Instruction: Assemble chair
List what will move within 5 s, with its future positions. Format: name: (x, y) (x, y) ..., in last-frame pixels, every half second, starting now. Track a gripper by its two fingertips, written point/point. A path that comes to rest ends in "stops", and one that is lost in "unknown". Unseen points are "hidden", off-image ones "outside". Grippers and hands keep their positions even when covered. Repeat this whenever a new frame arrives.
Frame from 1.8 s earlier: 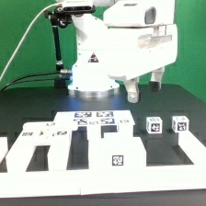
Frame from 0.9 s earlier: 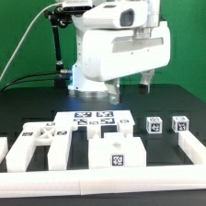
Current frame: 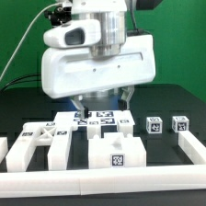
white chair seat: (117, 152) (117, 152) (117, 152) (122, 151) (126, 151) (130, 150) (135, 151) (157, 154) (171, 158) (171, 159) (171, 160)
gripper: (86, 120)/(119, 113) (77, 134)/(112, 127) (83, 145)/(119, 142) (84, 153)/(119, 150) (91, 152)/(112, 150) (101, 151)/(103, 151) (103, 152)/(104, 151) (136, 155)/(138, 155) (139, 161)/(140, 161) (139, 163)/(141, 163) (126, 164)/(154, 162)

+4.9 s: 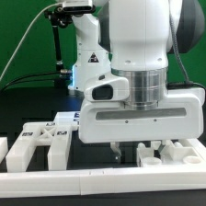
gripper: (131, 163)/(149, 163) (121, 164)/(159, 162) (120, 157)/(158, 155) (133, 133)/(171, 131) (132, 129)/(168, 127) (128, 118)/(162, 116) (121, 123)/(152, 120) (118, 120)/(148, 118) (113, 122)/(143, 121) (109, 127)/(137, 126) (113, 127)/(135, 127)

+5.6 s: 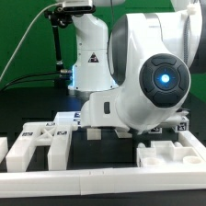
white chair leg: (123, 127) (128, 108) (139, 98) (158, 91) (170, 97) (181, 106) (192, 122) (194, 130) (195, 139) (195, 144) (195, 144)
gripper: (118, 127)/(130, 127) (121, 108)/(135, 107) (128, 101)/(142, 100) (156, 81)/(172, 79) (162, 94)/(179, 92) (179, 92)/(195, 90) (181, 109)/(199, 108) (185, 118)/(202, 116) (186, 128)/(202, 126) (186, 133)/(202, 131) (178, 134)/outside

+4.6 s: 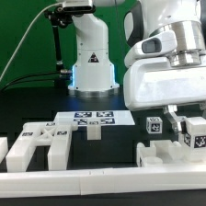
gripper: (186, 133)/(202, 131) (177, 134)/outside (175, 134)/outside (174, 135)/outside (171, 137)/outside (185, 136)/(204, 134) (186, 136)/(204, 137) (187, 135)/(200, 139) (187, 135)/(203, 138) (192, 137)/outside (173, 139)/outside

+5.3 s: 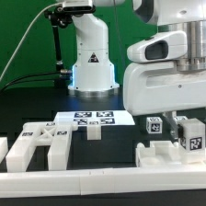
white chair leg: (192, 146) (193, 146) (194, 147) (196, 147) stops
gripper: (179, 138)/(204, 134) (184, 137)/(204, 136) (188, 134)/(201, 139) (190, 133)/(204, 140) (177, 136)/outside (178, 140)/outside (189, 139)/outside (188, 137)/(204, 140) (193, 137)/(203, 142) (173, 141)/outside (176, 141)/outside

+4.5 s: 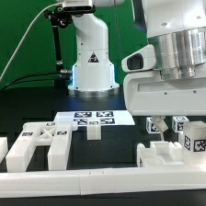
gripper: (173, 141)/outside (176, 141)/outside (185, 139)/outside (184, 139)/(203, 140) (187, 135)/(197, 140) (189, 135)/(195, 141) (188, 134)/(190, 141) (184, 121)/(193, 132) (176, 111)/(189, 120) (163, 113)/(179, 122) (129, 111)/(153, 116)

